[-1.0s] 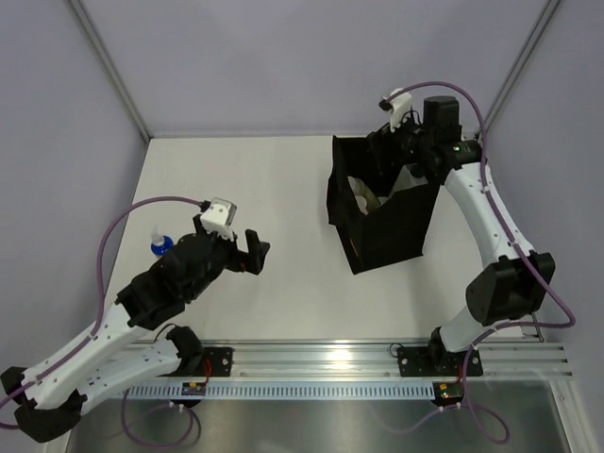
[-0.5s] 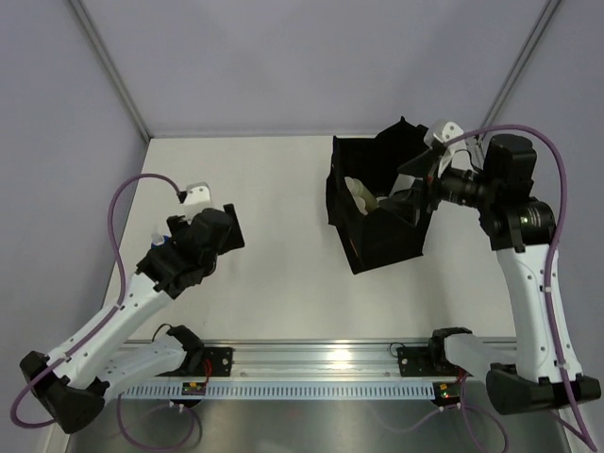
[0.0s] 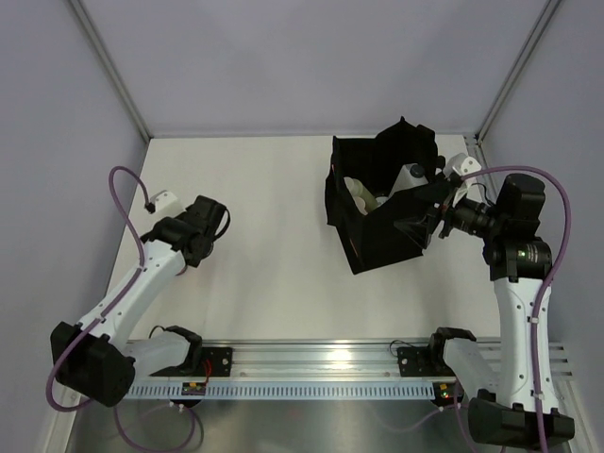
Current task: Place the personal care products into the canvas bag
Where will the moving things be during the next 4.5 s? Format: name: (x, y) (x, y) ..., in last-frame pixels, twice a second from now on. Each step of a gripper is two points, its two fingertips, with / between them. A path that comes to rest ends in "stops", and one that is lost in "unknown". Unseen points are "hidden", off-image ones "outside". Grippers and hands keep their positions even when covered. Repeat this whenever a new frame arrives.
orange bottle with blue top: (168, 253) (168, 252) (171, 250) (220, 225) (306, 163) (365, 148) hidden (364, 202) stops
robot's left gripper: (163, 260)/(193, 239) (151, 260)/(177, 239) (157, 253)/(172, 239) (194, 230)/(211, 219) (296, 141)/(315, 142) (358, 142)/(378, 147) (368, 174)/(384, 187) (373, 164)/(399, 186) (345, 120)/(381, 144) (241, 202)/(275, 222)
robot's right gripper: (395, 221)/(415, 193) (398, 225)/(417, 195) (398, 225)/(417, 196) (398, 225)/(417, 196) (399, 224)/(419, 196) (408, 217)/(432, 191) (410, 215)/(435, 190) (410, 215)/(434, 191) (414, 213)/(439, 191) (435, 202)/(471, 193)

